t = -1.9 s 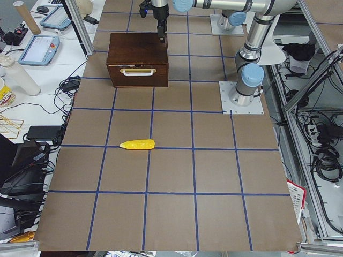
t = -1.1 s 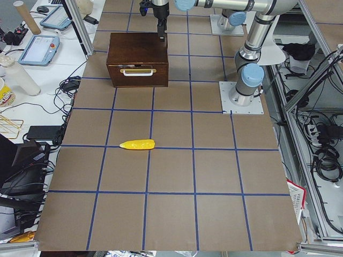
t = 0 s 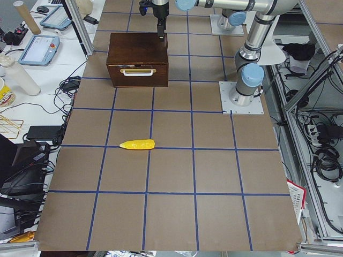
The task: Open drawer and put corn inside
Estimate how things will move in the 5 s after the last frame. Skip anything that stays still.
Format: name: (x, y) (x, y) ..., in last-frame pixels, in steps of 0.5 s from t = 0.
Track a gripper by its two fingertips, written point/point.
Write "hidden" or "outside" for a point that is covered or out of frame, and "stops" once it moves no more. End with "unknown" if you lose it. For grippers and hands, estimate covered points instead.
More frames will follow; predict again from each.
robot's left gripper: (162, 42)/(164, 31) (161, 43)/(163, 32) (159, 46)/(161, 35) (151, 57)/(152, 45) (144, 72)/(146, 58) (140, 77)/(142, 63) (138, 81)/(140, 66) (137, 84)/(138, 70) (138, 85)/(139, 70) stops

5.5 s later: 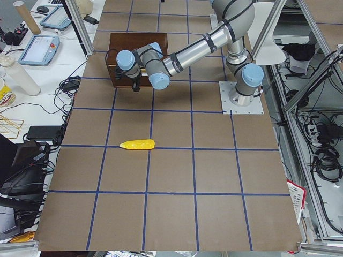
wooden drawer with white handle: (138, 72) (138, 73) (138, 73) (138, 74) (138, 74) (138, 75) (138, 76) (138, 77) (138, 79) stops
robot's left gripper: (139, 88)/(140, 74) (137, 90)/(139, 76) (136, 91)/(138, 77) (135, 91)/(137, 77) (135, 92)/(138, 78) (136, 94)/(138, 80) (136, 97)/(138, 83) (136, 99)/(139, 85) (134, 102)/(138, 88) (134, 106)/(139, 92) (134, 109)/(139, 95)

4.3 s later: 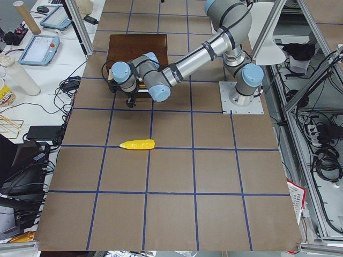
robot's left gripper: (134, 105)/(138, 91) (134, 107)/(139, 93) (134, 110)/(139, 96) (133, 111)/(139, 97) (132, 113)/(137, 98) (134, 126)/(138, 111) (136, 140)/(139, 125) (139, 147)/(141, 132) (141, 150)/(141, 135) (141, 152)/(141, 137) (142, 150)/(141, 141)

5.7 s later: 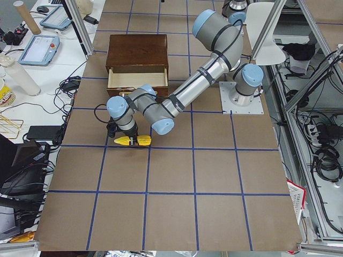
yellow corn cob: (133, 141) (128, 122) (124, 100) (125, 89) (127, 80) (131, 75) (134, 78) (134, 80) stops
robot's left gripper: (137, 144)/(137, 138) (131, 125)/(131, 120) (127, 103)/(127, 99) (127, 86)/(127, 82) (129, 75)/(129, 72) (135, 78)/(134, 75) (139, 82)/(138, 78) (138, 85)/(138, 81) (137, 86)/(136, 75) (134, 80)/(133, 67) (133, 64)/(133, 51)

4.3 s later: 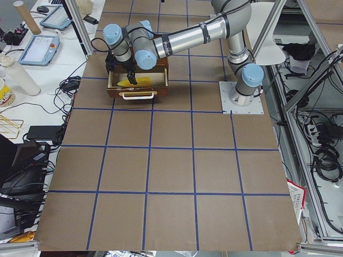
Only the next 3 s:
robot's left gripper: (136, 84)/(135, 72) (132, 72)/(132, 59) (135, 54)/(137, 42) (144, 48)/(146, 37) (152, 48)/(153, 37) (155, 48)/(157, 37) (157, 48)/(158, 37)

